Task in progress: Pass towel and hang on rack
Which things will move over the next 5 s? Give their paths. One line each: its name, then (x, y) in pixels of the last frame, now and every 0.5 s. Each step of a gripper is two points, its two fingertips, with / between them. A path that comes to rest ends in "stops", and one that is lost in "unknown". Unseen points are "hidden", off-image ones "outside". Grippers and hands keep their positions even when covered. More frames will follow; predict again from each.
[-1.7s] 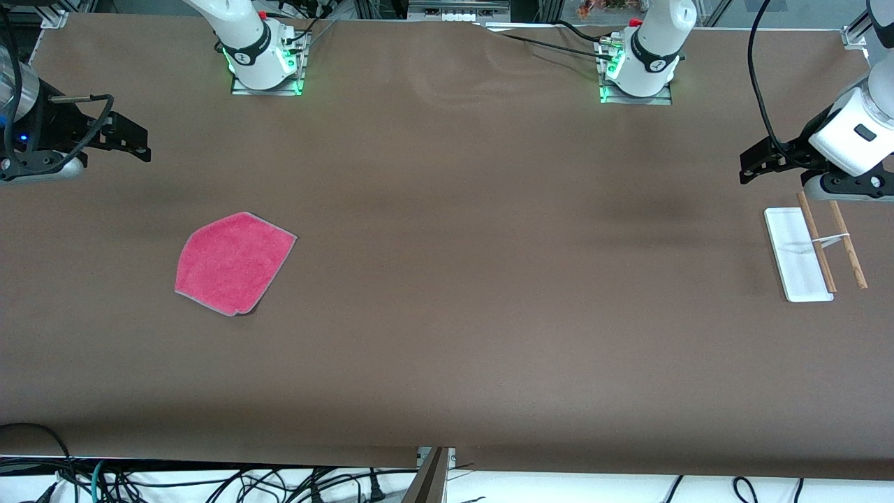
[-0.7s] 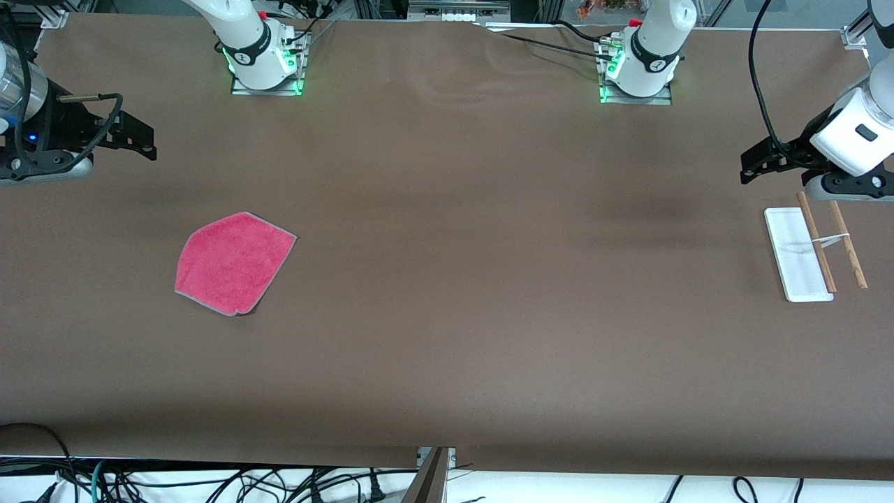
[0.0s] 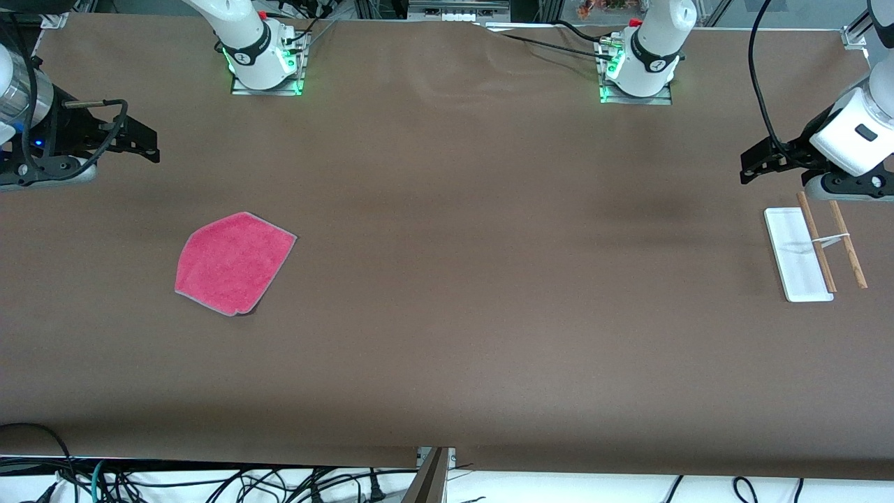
pink towel: (235, 263) (235, 263) (235, 263) (235, 263) (235, 263) (236, 263) (237, 264) (241, 264) (263, 262) (285, 260) (351, 228)
robot's left gripper: (743, 178)/(800, 180) (745, 205)/(802, 207) (749, 220)/(807, 222) (755, 221)/(812, 221) (734, 217)/(790, 221) (706, 208)/(762, 215) (722, 205)/(778, 210) (711, 203)/(767, 208) (702, 186)/(757, 190) (703, 165)/(758, 169) (704, 170)/(759, 173)
robot's right gripper: (98, 163)/(155, 157) (103, 167)/(160, 160) (164, 255)/(207, 229) (204, 319)/(226, 280) (221, 337)/(236, 299) (224, 335)/(237, 301) (232, 327)/(241, 305) (238, 318)/(239, 318) (247, 292)/(248, 291) (266, 243)/(267, 243) (338, 194)/(339, 194)

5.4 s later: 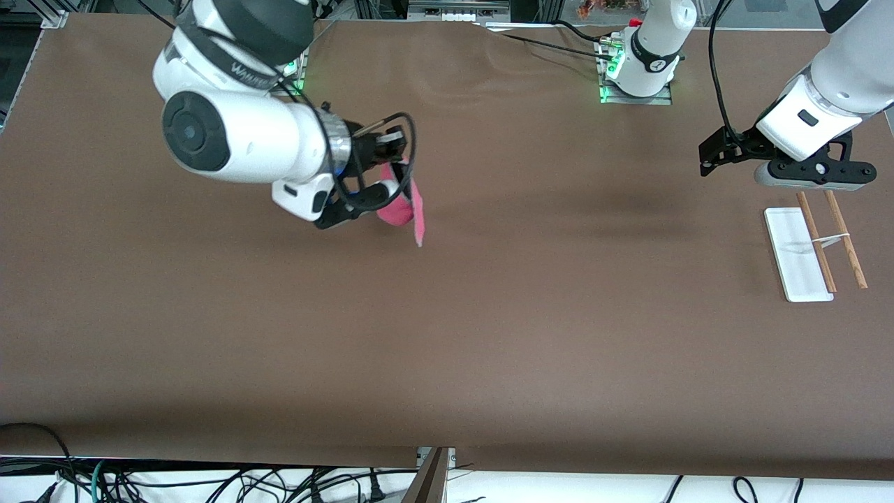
pink towel: (401, 203) (459, 170) (484, 149) (483, 144) (485, 143) (484, 143) (483, 143) (479, 141) (489, 148) (490, 180) (536, 205)
robot's left gripper: (704, 171)/(758, 174) (675, 166)/(724, 173) (613, 146)/(643, 177) (570, 149)/(568, 194) (525, 146)/(515, 190) (513, 148)/(503, 191) (504, 155)/(495, 197) (492, 166)/(488, 182) (490, 174)/(490, 175) (492, 176)/(492, 176) (550, 182)/(550, 183)
robot's right gripper: (397, 156)/(397, 156) (461, 121)/(462, 121) (494, 100)/(495, 100) (499, 91)/(500, 91) (499, 91)/(500, 90) (499, 91)/(500, 90) (499, 91)/(500, 90) (499, 91)/(500, 90) (496, 95)/(500, 94) (469, 107)/(507, 98) (357, 144)/(409, 138)

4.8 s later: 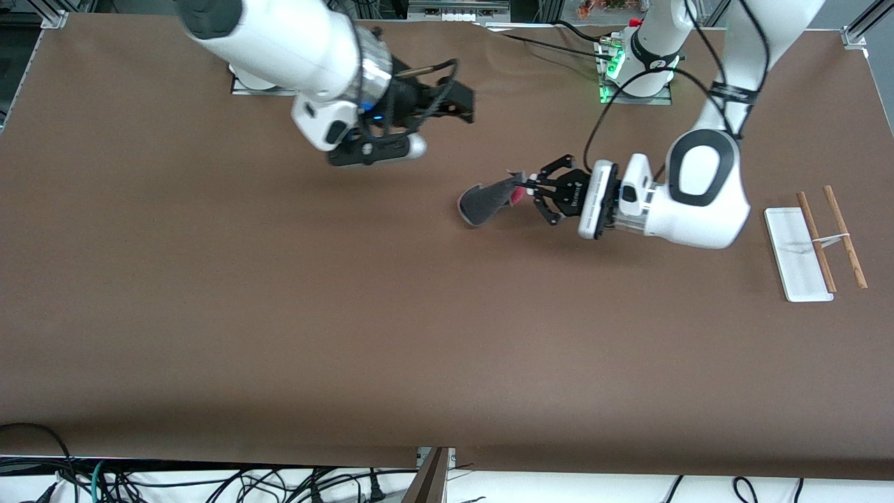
pink towel: (490, 200) (606, 213) (721, 227) (813, 233) (826, 224) (828, 223) (824, 224) stops
robot's left gripper: (519, 181)/(519, 182) (620, 189)/(620, 190) (763, 204)/(763, 205) (878, 203)/(878, 203) outside outside (893, 238)/outside (880, 232)/outside outside (866, 203)/outside (775, 182)/(825, 204)
robot's right gripper: (416, 127)/(467, 118) (253, 187)/(304, 185) (186, 171)/(241, 175) (125, 139)/(183, 140) (97, 155)/(154, 155) (109, 158)/(167, 155) (109, 159)/(166, 155) (115, 159)/(172, 155) stops

